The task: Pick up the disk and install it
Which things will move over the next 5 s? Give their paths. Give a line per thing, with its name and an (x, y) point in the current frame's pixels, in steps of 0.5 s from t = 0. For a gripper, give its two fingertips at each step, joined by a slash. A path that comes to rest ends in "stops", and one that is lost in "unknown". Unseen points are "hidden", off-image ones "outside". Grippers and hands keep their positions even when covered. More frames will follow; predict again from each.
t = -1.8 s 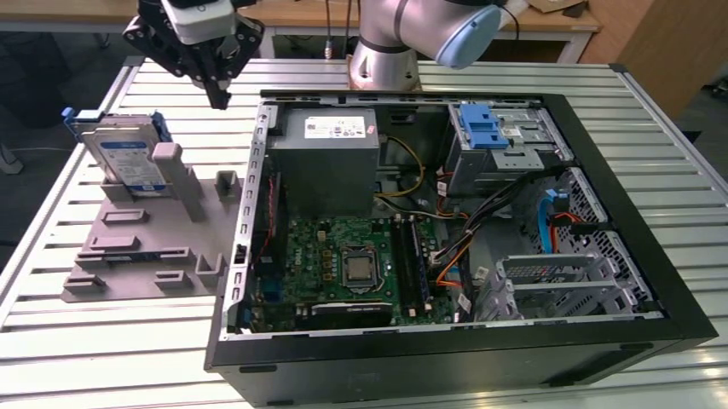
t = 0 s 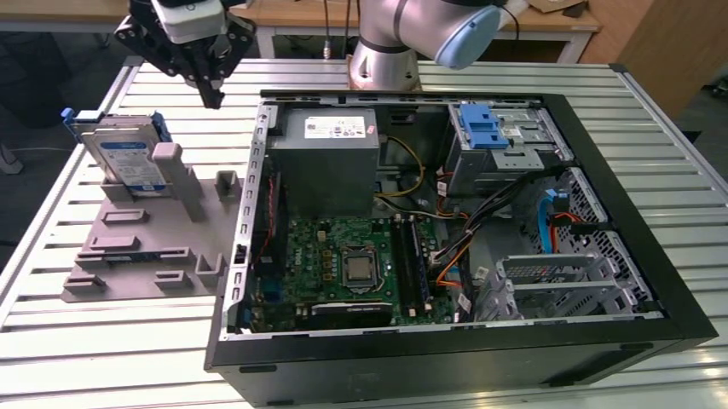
gripper: (219, 105)/(218, 105) (216, 104)/(216, 104) (216, 104)/(215, 104) (214, 104)/(214, 104) (213, 103)/(212, 103) (211, 102)/(211, 102) (208, 102)/(207, 102) (207, 102)/(207, 102) (202, 102)/(201, 102) stops

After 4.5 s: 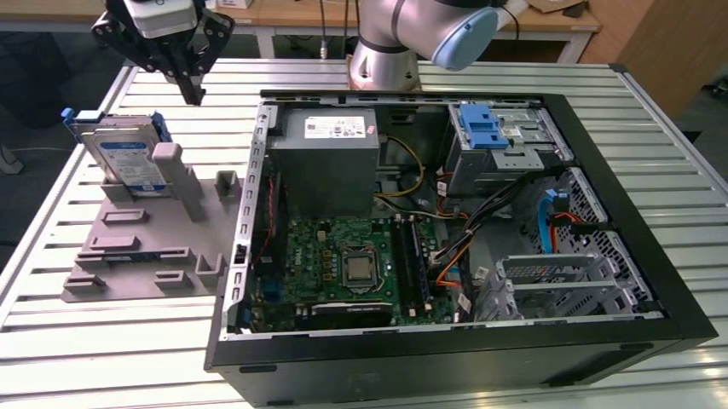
gripper: (200, 101)/(199, 101) (198, 101)/(197, 101) (197, 101)/(197, 101) (196, 101)/(195, 101) (194, 101)/(194, 101) (192, 100)/(192, 100) (190, 99)/(189, 99) (183, 97)/(183, 97) (169, 95)/(169, 95) (155, 95)/(154, 95) (148, 95)/(147, 95)

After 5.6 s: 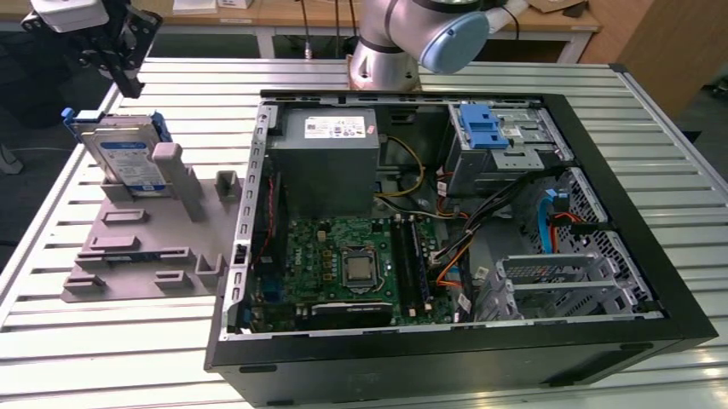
gripper: (137, 94)/(136, 94) (128, 94)/(127, 94) (126, 94)/(126, 94) (113, 94)/(112, 94) (97, 95)/(96, 95) (87, 94)/(87, 94) (82, 95)/(81, 95) stops

